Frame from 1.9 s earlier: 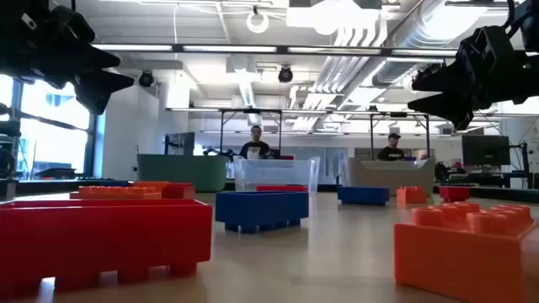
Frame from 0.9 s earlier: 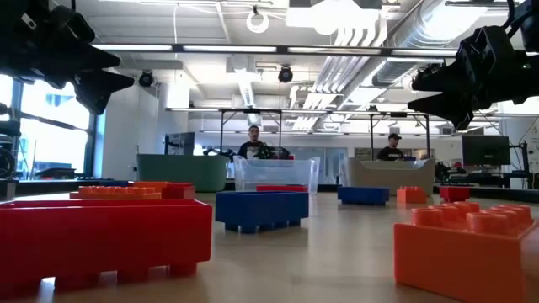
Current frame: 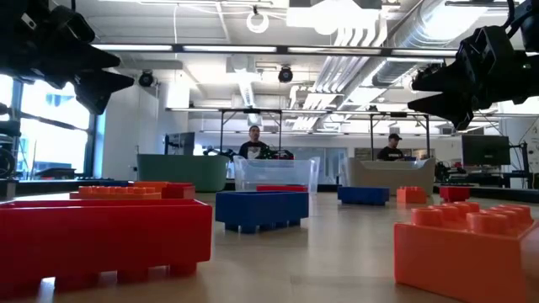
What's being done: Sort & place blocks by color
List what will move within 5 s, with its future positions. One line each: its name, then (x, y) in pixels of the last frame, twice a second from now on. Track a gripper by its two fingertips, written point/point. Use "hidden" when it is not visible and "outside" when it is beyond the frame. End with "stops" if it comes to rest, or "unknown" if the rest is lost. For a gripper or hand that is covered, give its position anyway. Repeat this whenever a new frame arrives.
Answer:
robot's right gripper: (411, 90)/(407, 107) (411, 90)/(407, 107) (411, 90)/(407, 107) (411, 90)/(407, 107) (411, 90)/(407, 107) (411, 90)/(407, 107) (410, 57)/(407, 77) (392, 50)/(397, 65) (367, 92)/(378, 105) (350, 127)/(364, 134) (355, 168)/(371, 172)

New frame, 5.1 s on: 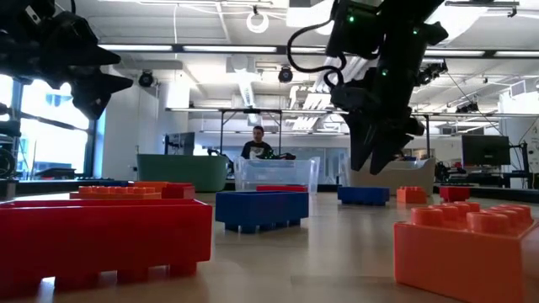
blue toy block: (363, 196) (363, 196) (363, 196) (363, 196) (365, 196) (366, 183) (352, 135) (359, 121) (374, 128) (381, 147) (388, 166)
robot's left gripper: (134, 86)/(123, 66) (134, 88)/(125, 65) (134, 88)/(125, 65) (134, 88)/(125, 65) (133, 88)/(125, 65) (136, 82)/(128, 57) (141, 48)/(131, 24) (160, 55)/(159, 39) (166, 90)/(172, 83) (165, 114)/(173, 108) (164, 133)/(172, 129)
robot's right gripper: (356, 172)/(372, 175) (356, 179)/(371, 180) (350, 178)/(366, 179) (356, 199)/(373, 197) (363, 209)/(375, 208) (360, 185)/(369, 187) (344, 137)/(353, 141) (351, 125)/(360, 127) (368, 134)/(376, 135) (380, 154)/(388, 154) (383, 173)/(393, 172)

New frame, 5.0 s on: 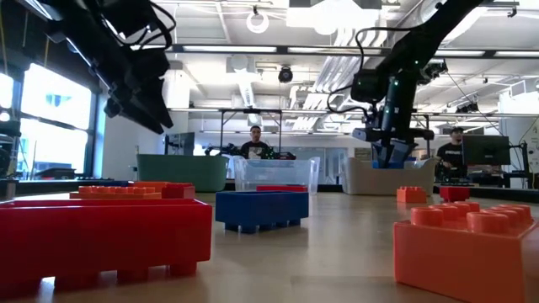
orange toy block: (152, 189) (152, 189) (152, 189) (152, 189) (151, 189) (151, 189) (155, 185) (174, 166) (194, 148) (193, 144) (187, 145)
robot's left gripper: (164, 133)/(172, 129) (164, 143)/(172, 139) (161, 146)/(171, 140) (154, 148)/(165, 144) (147, 170)/(159, 169) (152, 176)/(164, 176) (146, 192)/(158, 195) (153, 192)/(159, 193) (193, 154)/(199, 154) (202, 124)/(209, 124) (185, 130)/(191, 131)
robot's right gripper: (383, 173)/(393, 172) (383, 173)/(395, 172) (378, 160)/(390, 160) (375, 153)/(387, 155) (375, 153)/(387, 155) (374, 153)/(386, 155) (374, 153)/(386, 155) (374, 153)/(386, 155) (373, 153)/(384, 155) (368, 151)/(379, 155) (348, 116)/(359, 123)

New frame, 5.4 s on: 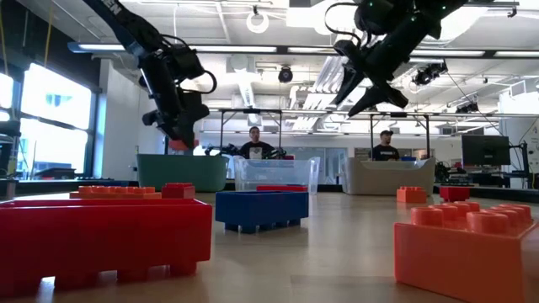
robot's left gripper: (182, 145)/(188, 145) (181, 145)/(190, 146) (189, 142)/(198, 140) (196, 122)/(203, 117) (180, 104)/(186, 97) (176, 100)/(183, 91) stops
robot's right gripper: (336, 106)/(347, 116) (341, 105)/(355, 116) (342, 96)/(358, 109) (322, 73)/(335, 90) (283, 65)/(293, 84) (283, 110)/(290, 117) (287, 162)/(293, 161) (286, 176)/(293, 174) (285, 199)/(292, 195) (287, 206)/(296, 203) (296, 212)/(303, 209)

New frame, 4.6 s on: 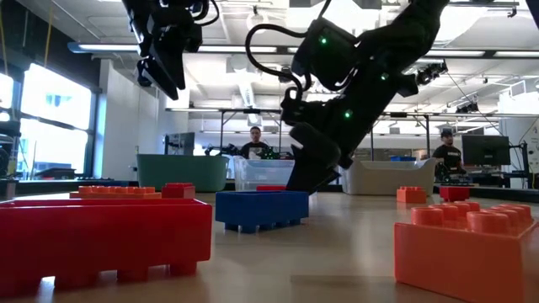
red toy block: (282, 194) (283, 194) (266, 159) (269, 137) (284, 146) (288, 158) (291, 181) (292, 186) stops
robot's left gripper: (177, 99)/(183, 91) (179, 100)/(184, 94) (187, 98)/(191, 94) (189, 97)/(193, 94) (189, 97)/(193, 94) (188, 97)/(194, 94) (187, 98)/(193, 94) (171, 103)/(183, 99) (145, 107)/(166, 104) (111, 133)/(139, 133) (97, 157)/(128, 157)
robot's right gripper: (290, 208)/(299, 205) (296, 211)/(302, 210) (269, 169)/(276, 170) (265, 132)/(272, 132) (287, 148)/(293, 149) (288, 164)/(294, 164) (283, 152)/(296, 155) (277, 145)/(289, 149) (280, 128)/(289, 131) (275, 116)/(283, 118) (276, 116)/(283, 118)

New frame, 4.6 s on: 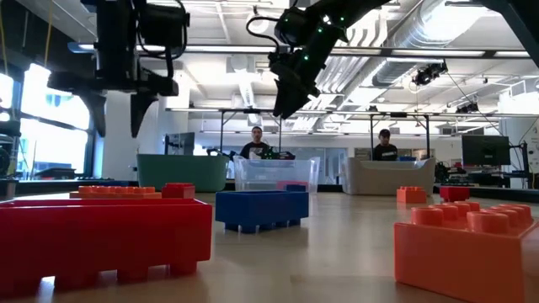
blue toy block: (105, 187) (105, 187) (105, 187) (105, 187) (120, 183) (147, 163) (183, 132) (212, 100) (224, 80) (226, 81) (234, 89)
robot's left gripper: (105, 137)/(134, 138) (99, 162)/(130, 161) (99, 184)/(130, 185) (98, 192)/(122, 196) (109, 191)/(120, 194) (144, 172)/(149, 171) (187, 140)/(187, 136) (217, 106)/(215, 104) (227, 89)/(225, 87) stops
robot's right gripper: (275, 116)/(283, 118) (276, 116)/(283, 118) (276, 117)/(283, 118) (276, 117)/(283, 118) (276, 116)/(282, 119) (264, 98)/(272, 111) (243, 79)/(257, 98) (231, 66)/(246, 87) (225, 67)/(240, 87) (230, 76)/(238, 85) (232, 78)/(237, 85)

